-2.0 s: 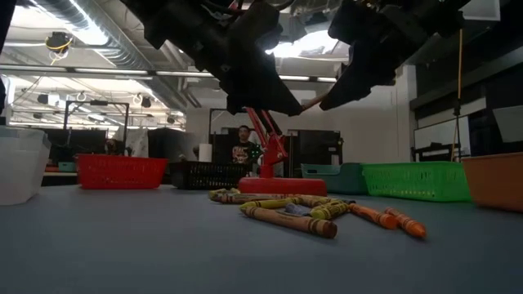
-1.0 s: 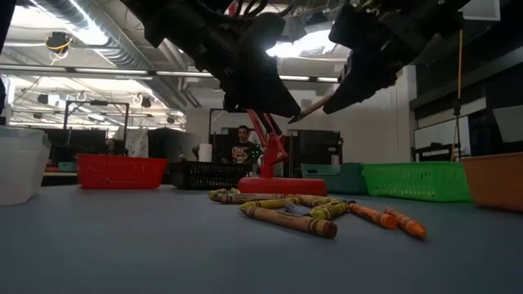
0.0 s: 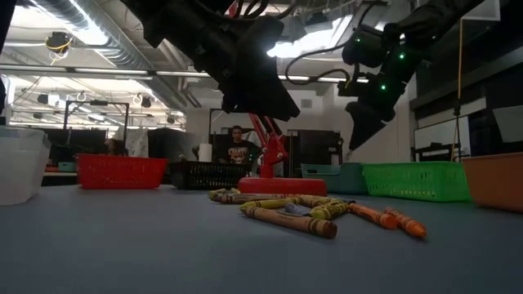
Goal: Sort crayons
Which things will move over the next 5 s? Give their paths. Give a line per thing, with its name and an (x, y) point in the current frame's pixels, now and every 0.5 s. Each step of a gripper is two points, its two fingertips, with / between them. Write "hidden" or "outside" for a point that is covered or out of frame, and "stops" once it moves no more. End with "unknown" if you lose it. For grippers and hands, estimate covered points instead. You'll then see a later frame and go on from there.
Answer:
reddish-brown crayon: (256, 198) (256, 198) (256, 198) (256, 198) (256, 198) (256, 198) (256, 198) (275, 188) (315, 150) (337, 124) (333, 117)
robot's left gripper: (290, 118)/(296, 113) (283, 126)/(287, 120) (261, 139)/(262, 134) (245, 190)/(245, 191) (242, 198)/(243, 201) (238, 202)/(239, 203) (239, 202)/(239, 202) (261, 191)/(261, 191) (303, 154)/(303, 154) (321, 131)/(321, 130) (328, 119)/(328, 119)
robot's right gripper: (351, 148)/(353, 147) (351, 148)/(354, 147) (351, 148)/(354, 147) (351, 148)/(355, 147) (351, 148)/(355, 147) (345, 147)/(347, 149) (342, 137)/(342, 142) (339, 113)/(334, 120) (344, 90)/(335, 99) (342, 93)/(334, 102) (343, 103)/(336, 110)

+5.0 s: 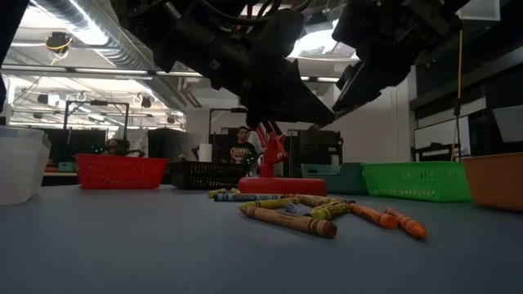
reddish-brown crayon: (333, 117) (333, 117) (333, 117) (326, 129) (333, 139) (338, 148) hidden hidden hidden hidden hidden
robot's left gripper: (328, 119)/(328, 119) (329, 117)/(329, 117) (328, 118)/(328, 118) (321, 124)/(328, 119) (316, 129)/(323, 125) (316, 129)/(323, 125) (317, 132)/(323, 127) (294, 159)/(300, 155) (265, 175)/(271, 173) (260, 177)/(266, 174) (257, 211)/(263, 212)
robot's right gripper: (343, 103)/(336, 110) (354, 113)/(346, 119) (351, 116)/(350, 116) (342, 124)/(341, 124) (346, 139)/(347, 139) (350, 147)/(351, 146) stops

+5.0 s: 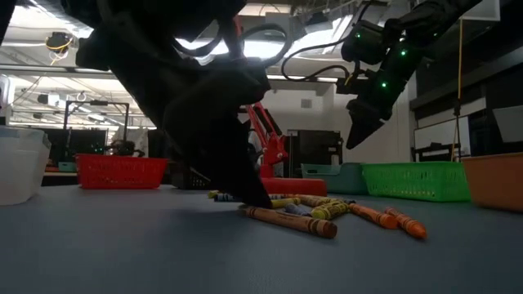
yellow crayon: (270, 204) (276, 204) (279, 198) (233, 136) (204, 114) (197, 138) (199, 149) (196, 153) stops
red-orange crayon: (309, 200) (315, 200) (325, 200) (324, 200) (323, 200) (323, 200) (323, 200) (323, 200) (323, 200) (320, 200) (297, 200)
robot's left gripper: (257, 211)/(263, 212) (256, 214)/(258, 215) (264, 200)/(265, 200) (214, 114)/(214, 114) (193, 108)/(193, 108) (190, 135)/(190, 136) (197, 146)/(200, 147) stops
robot's right gripper: (349, 147)/(352, 146) (347, 148)/(350, 147) (344, 146)/(346, 148) (347, 138)/(345, 143) (342, 110)/(336, 118) (344, 98)/(338, 107) (340, 118)/(340, 125) (344, 184)/(345, 184) (350, 198)/(351, 197) (335, 190)/(338, 191) (336, 205)/(340, 205)

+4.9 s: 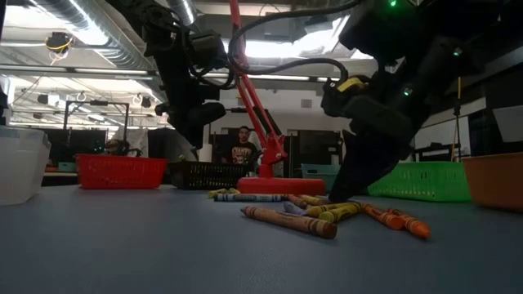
dark blue crayon: (336, 201) (339, 200) (341, 200) (341, 186) (306, 139) (265, 74) (254, 44) (255, 42) (255, 42) (255, 45) (253, 53)
robot's left gripper: (197, 145)/(200, 147) (197, 144)/(201, 145) (197, 125)/(200, 126) (207, 109)/(209, 108) (212, 88)/(211, 84) (214, 58)/(212, 51) (236, 26)/(234, 17) (240, 21)/(238, 12) (240, 18)/(239, 17) (241, 22)/(241, 21) (237, 28)/(237, 28)
robot's right gripper: (336, 206)/(340, 206) (333, 202)/(339, 202) (337, 202)/(337, 202) (340, 194)/(341, 194) (308, 149)/(308, 150) (260, 69)/(261, 70) (252, 39)/(253, 40) (252, 39)/(253, 40) (252, 39)/(253, 40) (253, 40)/(253, 41) (253, 42)/(256, 52)

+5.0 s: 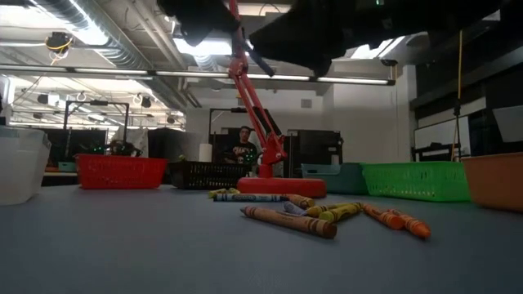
dark blue crayon: (253, 53) (182, 80) (126, 105) (120, 112) hidden hidden hidden hidden hidden hidden hidden
red-orange crayon: (298, 200) (298, 200) (298, 200) (298, 200) (298, 200) (298, 200) (298, 200) (298, 200) (297, 200) (288, 200) (281, 199)
robot's left gripper: (237, 28)/(237, 28) (186, 68)/(186, 68) (118, 94)/(118, 94) (125, 97)/(125, 97) (123, 97)/(126, 98) (125, 97)/(128, 97) (127, 96)/(130, 97) stops
robot's right gripper: (253, 42)/(256, 52) (286, 121)/(287, 125) (301, 139)/(300, 142) (299, 137)/(301, 142) (298, 139)/(303, 145) (301, 179)/(309, 182) (296, 185)/(306, 189) (300, 189)/(310, 192) (298, 189)/(307, 192) (297, 200)/(307, 203) (297, 197)/(307, 198)

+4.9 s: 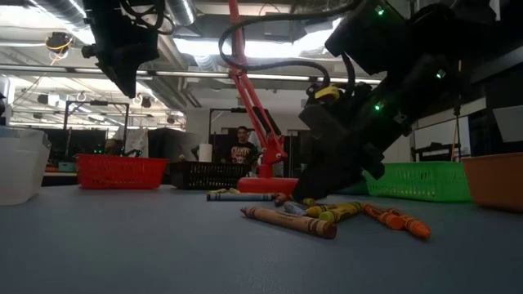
yellow-green crayon: (304, 200) (313, 199) (320, 198) (324, 191) (348, 151) (377, 120) (409, 121) (425, 133) (422, 135) stops
robot's left gripper: (130, 96)/(133, 97) (131, 96)/(134, 97) (132, 96)/(135, 96) (154, 86)/(157, 86) (167, 83)/(169, 82) (190, 109)/(192, 109) (217, 129)/(220, 129) (222, 130)/(225, 129) stops
robot's right gripper: (296, 197)/(307, 199) (318, 202)/(328, 199) (325, 205)/(328, 204) (327, 203)/(328, 203) (349, 151)/(349, 151) (381, 115)/(382, 115) (416, 116)/(416, 115) (429, 133)/(429, 133) (424, 135)/(424, 134) stops

